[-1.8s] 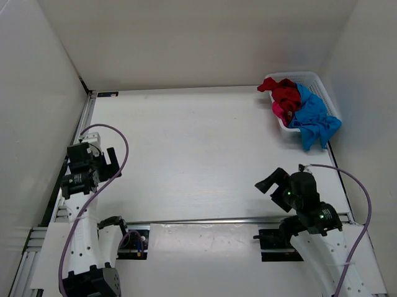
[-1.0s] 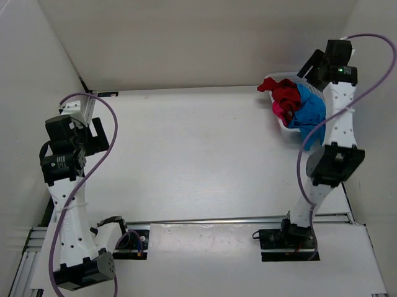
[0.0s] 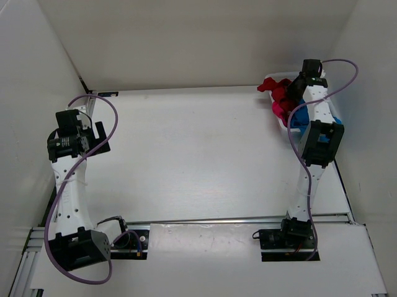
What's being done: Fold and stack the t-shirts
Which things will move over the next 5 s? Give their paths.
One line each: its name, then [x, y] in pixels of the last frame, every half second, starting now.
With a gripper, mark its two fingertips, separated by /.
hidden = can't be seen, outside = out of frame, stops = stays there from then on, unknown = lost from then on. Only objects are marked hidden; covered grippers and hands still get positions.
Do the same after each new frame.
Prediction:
dark red t-shirt: [283, 96] [299, 73] [297, 66] [199, 113] [194, 117] [202, 114] [203, 119] [207, 125] [212, 130] [218, 134] [221, 137]
robot's left gripper: [82, 153]/[105, 147] [83, 152]/[106, 146] [86, 149]/[109, 144] [84, 147]/[107, 142] [85, 154]/[108, 149] [89, 156]/[111, 151] [90, 157]/[112, 152] [126, 172]/[145, 175] [146, 141]/[164, 144] [162, 146]/[169, 148] [156, 138]/[169, 143]
robot's right gripper: [288, 94]/[288, 95] [308, 64]/[308, 64] outside [210, 42]/[210, 42] [233, 95]/[249, 102] [184, 111]/[202, 112] [208, 136]/[208, 136] [246, 159]/[246, 159] [247, 152]/[263, 155] [222, 167]/[237, 166] [211, 170]/[226, 168]

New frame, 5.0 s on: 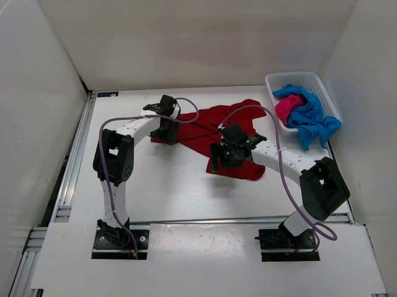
dark red t-shirt: [221, 137] [221, 137] [214, 139] [203, 145] [198, 149] stops
robot's left gripper: [156, 139]/[170, 144] [163, 141]/[168, 143] [163, 139]/[163, 139] [138, 144]/[138, 144] [131, 151]/[132, 151] [106, 150]/[122, 150] [117, 174]/[130, 174] [130, 176]/[130, 176] [130, 178]/[130, 178] [129, 181]/[129, 181] [129, 182]/[129, 182]
robot's right gripper: [211, 170]/[226, 168] [208, 171]/[222, 169] [216, 174]/[216, 174] [245, 192]/[247, 192] [239, 182]/[253, 188] [255, 166]/[255, 166] [255, 164]/[269, 171] [241, 197]/[253, 202] [244, 197]/[244, 197] [243, 190]/[256, 196] [242, 193]/[242, 193]

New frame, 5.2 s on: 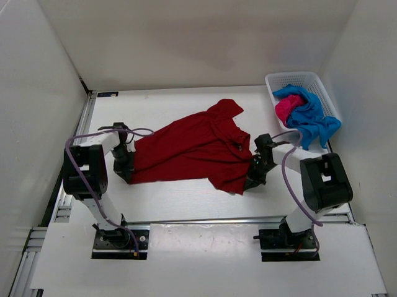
dark red t-shirt: [198, 150] [186, 100] [192, 134] [190, 161] [190, 167] [185, 147] [202, 138] [199, 155] [193, 157] stops
robot's left gripper: [129, 181]/[129, 181] [110, 84]/[110, 84] [116, 162]/[116, 162] [119, 201]/[119, 201] [118, 197]/[118, 197] [101, 145]/[101, 145] [41, 111]/[41, 111] [71, 95]/[71, 95] [115, 113]/[115, 113] [122, 115]/[122, 115] [114, 125]/[114, 125]
robot's right gripper: [243, 188]/[243, 188] [277, 70]/[277, 70] [261, 182]/[261, 182] [249, 202]/[262, 209] [248, 218]/[256, 221] [262, 143]/[262, 143] [358, 112]/[358, 112] [308, 59]/[308, 59] [252, 83]/[252, 83] [246, 96]/[246, 96] [247, 124]/[247, 124]

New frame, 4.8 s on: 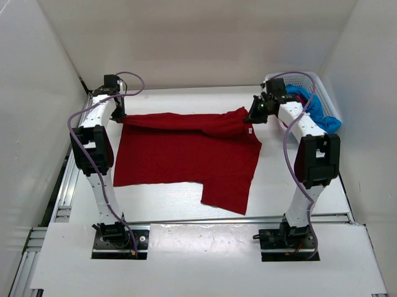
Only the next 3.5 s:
robot's left gripper: [117, 121]/[117, 121] [115, 131]/[115, 131] [117, 140]/[117, 140] [120, 117]/[120, 117] [125, 110]/[125, 110] [122, 125]/[122, 125] [123, 133]/[123, 133] [112, 131]/[126, 133]
robot's right gripper: [245, 122]/[245, 122] [246, 129]/[246, 129] [245, 138]/[245, 138] [249, 86]/[249, 86] [250, 101]/[250, 101] [251, 106]/[251, 106] [248, 114]/[248, 114] [245, 116]/[245, 116]

